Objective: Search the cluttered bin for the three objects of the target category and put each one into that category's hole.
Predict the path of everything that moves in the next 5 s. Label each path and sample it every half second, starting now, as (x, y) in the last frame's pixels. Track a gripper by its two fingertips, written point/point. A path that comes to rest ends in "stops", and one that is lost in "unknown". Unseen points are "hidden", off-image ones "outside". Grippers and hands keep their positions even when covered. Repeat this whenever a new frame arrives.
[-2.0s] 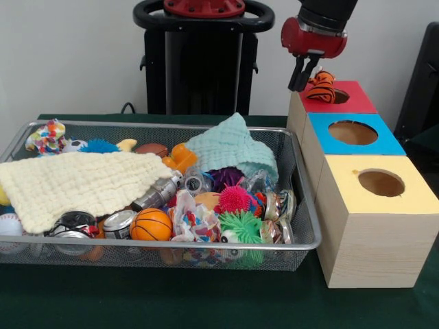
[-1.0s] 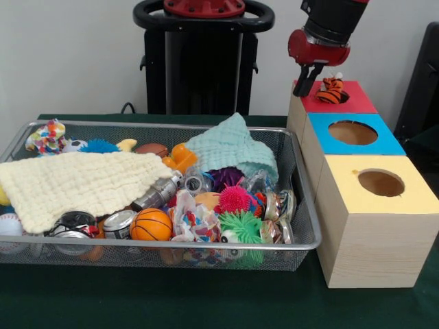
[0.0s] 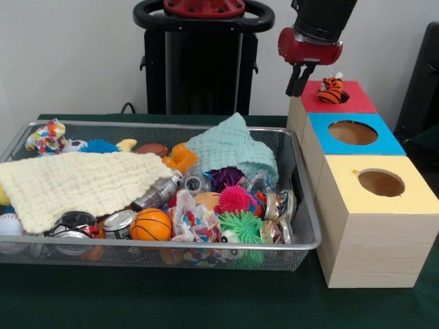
gripper: (291, 94)/(291, 94) (307, 86)/(307, 86) (309, 81)/(309, 81) (313, 85)/(313, 85) (318, 86)/(318, 86) (320, 85)/(320, 85) (325, 72)/(325, 72) (326, 68)/(326, 68) (328, 69)/(328, 69) (334, 78)/(334, 78) (335, 87)/(335, 87)

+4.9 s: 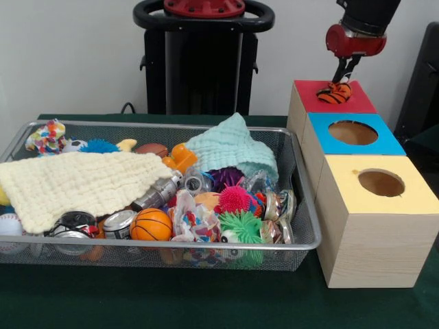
gripper: (336, 86)/(336, 86) (335, 88)/(335, 88) (328, 82)/(328, 82) (315, 66)/(315, 66) (317, 64)/(317, 64) (329, 69)/(329, 69) (345, 87)/(345, 87) (346, 91)/(346, 91) (337, 92)/(337, 92) (337, 92)/(337, 92) (329, 103)/(329, 103)

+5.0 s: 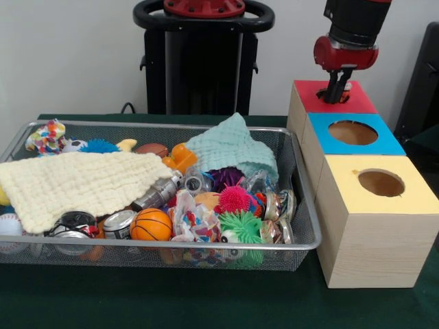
gripper: (329, 101)/(329, 101) (329, 103)/(329, 103) (323, 93)/(323, 93) (303, 62)/(303, 62) (283, 96)/(283, 96) (232, 103)/(232, 103) (240, 107)/(240, 107) (238, 113)/(238, 113) (200, 116)/(200, 116) (195, 116)/(195, 116) (187, 117)/(187, 117)

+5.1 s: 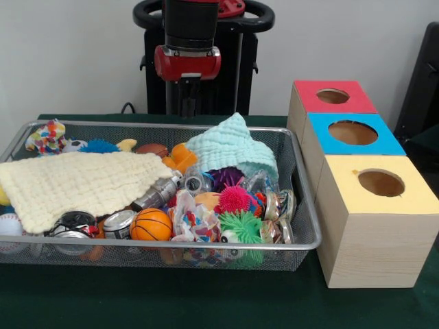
gripper: (186, 117)/(186, 117) (189, 117)/(173, 118) (189, 119)/(168, 121) (179, 122)/(155, 124) (155, 142)/(130, 147) (164, 164)/(141, 170) (165, 166)/(142, 171) (153, 161)/(131, 167) (143, 161)/(124, 167) (117, 161)/(99, 166) (121, 160)/(106, 163)

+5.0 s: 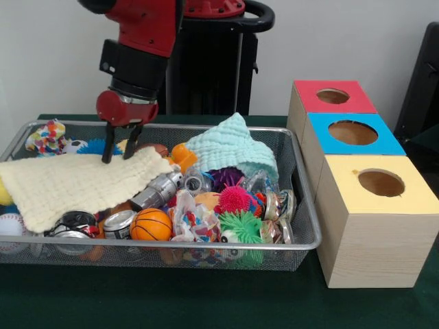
gripper: (127, 159)/(112, 162) (143, 156)/(143, 156) (130, 155)/(130, 155) (112, 149)/(105, 149) (118, 150)/(99, 147) (128, 153)/(106, 152) (155, 156)/(135, 155) (180, 173)/(160, 174) (170, 175)/(150, 177) (158, 181)/(136, 181) (145, 181)/(145, 181)

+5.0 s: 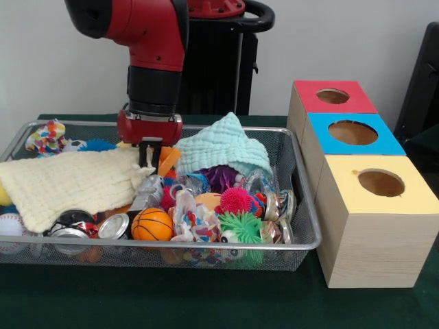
pale yellow cloth: (76, 184) (77, 182) (82, 171) (132, 114) (215, 77) (237, 74) (225, 96) (223, 97) (222, 107) (217, 112) (216, 127)
gripper: (146, 181)/(145, 181) (145, 180)/(145, 180) (151, 144)/(151, 144) (162, 64)/(162, 64) (223, 20)/(223, 20) outside (230, 51)/(230, 51) (222, 67)/(222, 67) (216, 84)/(216, 84) (202, 89)/(202, 89) (201, 116)/(201, 116)

